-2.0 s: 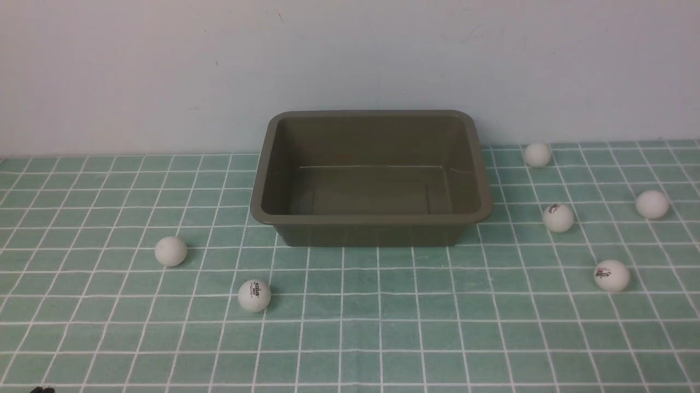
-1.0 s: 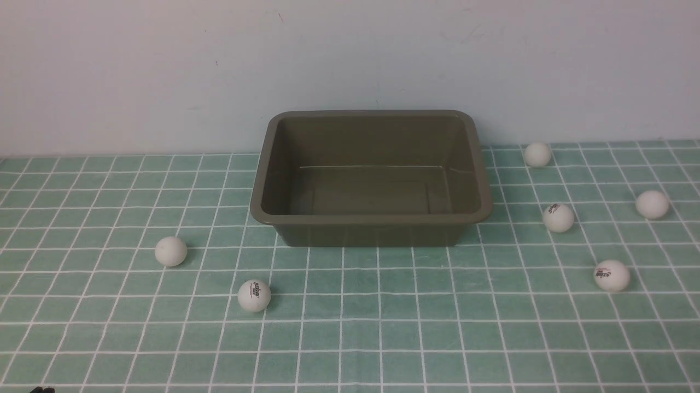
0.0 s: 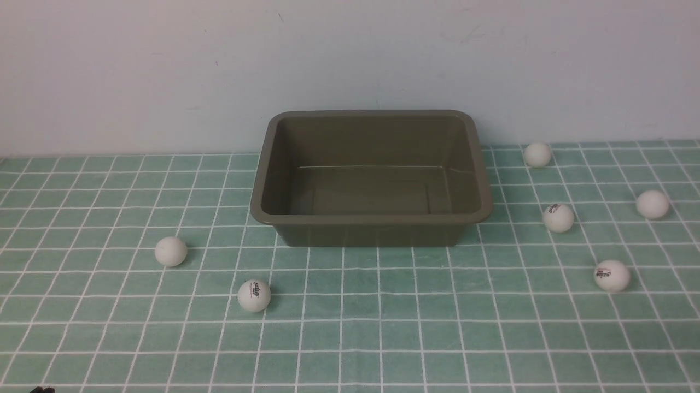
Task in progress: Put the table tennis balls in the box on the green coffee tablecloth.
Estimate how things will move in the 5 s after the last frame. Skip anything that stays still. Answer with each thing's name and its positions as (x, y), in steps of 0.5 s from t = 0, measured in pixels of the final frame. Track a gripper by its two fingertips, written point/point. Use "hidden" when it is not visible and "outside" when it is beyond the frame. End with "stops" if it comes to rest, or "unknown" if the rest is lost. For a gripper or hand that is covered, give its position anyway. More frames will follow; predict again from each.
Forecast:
white table tennis ball: (611, 276) (611, 276) (611, 276) (611, 276) (611, 276) (612, 276) (612, 276) (585, 205) (519, 170) (419, 183) hidden
right gripper: outside outside outside (649, 221)/(670, 234) (617, 202)/(632, 228) (602, 239)/(637, 250) (586, 276)/(641, 272) (560, 207)/(606, 205) (496, 174)/(536, 171) (414, 181)/(452, 174) (485, 133)/(532, 124)

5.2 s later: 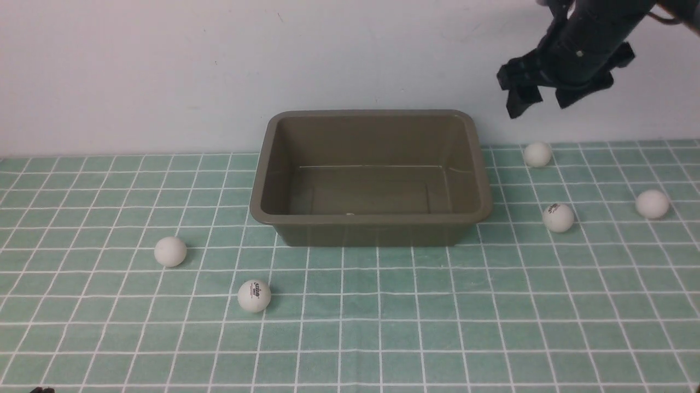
white table tennis ball: (559, 217) (561, 217) (564, 217) (551, 211) (479, 179) (414, 157) (376, 174) (337, 190) (328, 193) (341, 199) (362, 206)
right gripper: (513, 115)/(563, 105) (526, 155)/(572, 146) (540, 196)/(580, 187) (536, 222)/(572, 214) (464, 191)/(498, 181) (428, 163)/(460, 153) (536, 150)/(569, 142) (645, 136)/(678, 131) (646, 178)/(695, 173) (632, 209)/(685, 206) (633, 202)/(678, 200)

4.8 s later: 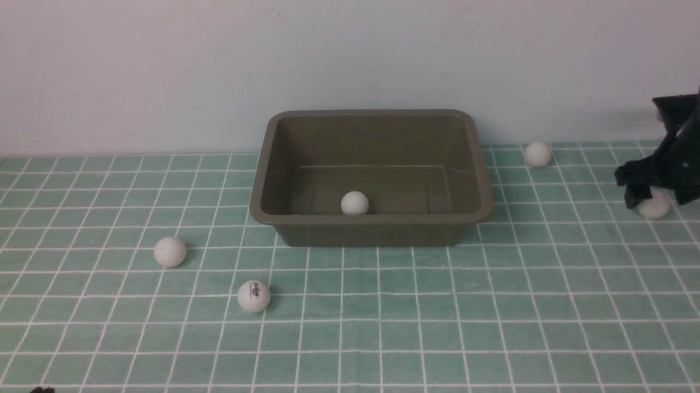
white table tennis ball: (354, 204) (374, 210) (386, 209) (386, 210) (350, 223) (330, 224) (341, 222) stops
white table tennis ball: (652, 204) (653, 198) (528, 179) (402, 167) (392, 195) (395, 183) stops
right gripper: (631, 205)/(681, 202) (635, 198)/(673, 196) (512, 180)/(547, 174) (389, 163)/(423, 152) (387, 166)/(428, 151) (520, 98)/(538, 87) (559, 175)/(582, 189) (528, 183)/(548, 196) (537, 171)/(555, 183) (521, 158)/(539, 170) (513, 157)/(530, 168)

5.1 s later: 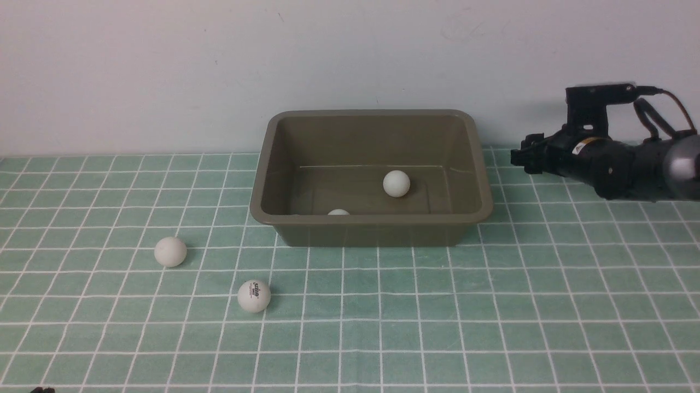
white table tennis ball: hidden (537, 154) (519, 158) (503, 195) (497, 258) (517, 300) (540, 326) (548, 335) (540, 326) (531, 316) (532, 317)
right gripper: (512, 157)/(528, 168) (507, 172)/(523, 182) (505, 176)/(520, 183) (508, 175)/(517, 180) (516, 170)/(522, 175) (625, 157)/(630, 164) (684, 209)/(691, 220) (652, 283)/(663, 296) (586, 285)/(610, 294) (521, 288)/(556, 292) (518, 298)/(546, 291)

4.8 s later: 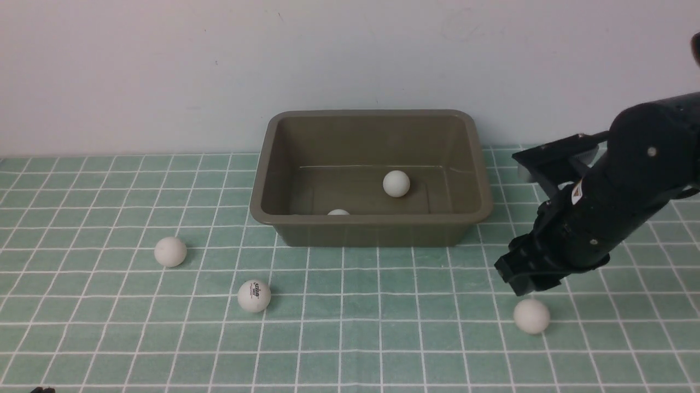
white table tennis ball: (532, 316) (532, 318) (532, 319) (532, 312) (476, 220) (434, 173) (416, 194) (412, 194) stops
right gripper: (515, 291)/(545, 287) (519, 306)/(547, 297) (516, 323)/(549, 310) (517, 325)/(549, 310) (462, 230)/(494, 217) (425, 157)/(457, 145) (419, 124)/(453, 110) outside outside outside outside

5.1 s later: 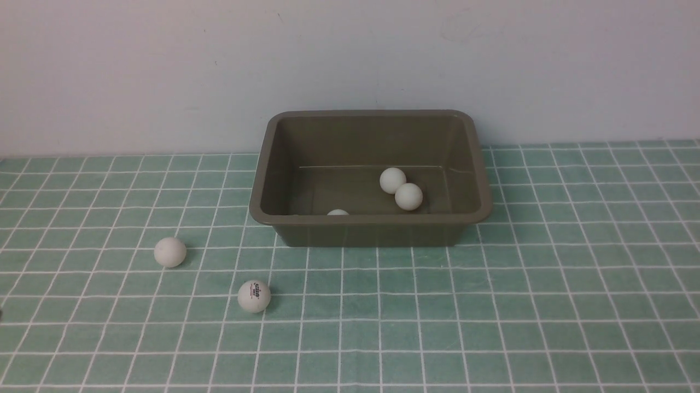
white table tennis ball: (408, 196) (408, 196) (408, 196) (408, 196) (408, 196) (408, 196) (408, 196) (408, 196) (408, 196) (409, 196) (423, 206)
white table tennis ball: (171, 251) (171, 251) (171, 251) (171, 251) (171, 251) (171, 251) (180, 237) (228, 167) (285, 119) (378, 165) (408, 168)
left gripper: outside outside (162, 212)/(172, 221) (151, 198)/(157, 208) (174, 217)/(160, 239) (182, 224)/(179, 241) (168, 229)/(201, 237) (214, 164)/(249, 171) (265, 121)/(298, 128) (330, 166)/(351, 179) (243, 193)/(264, 206)

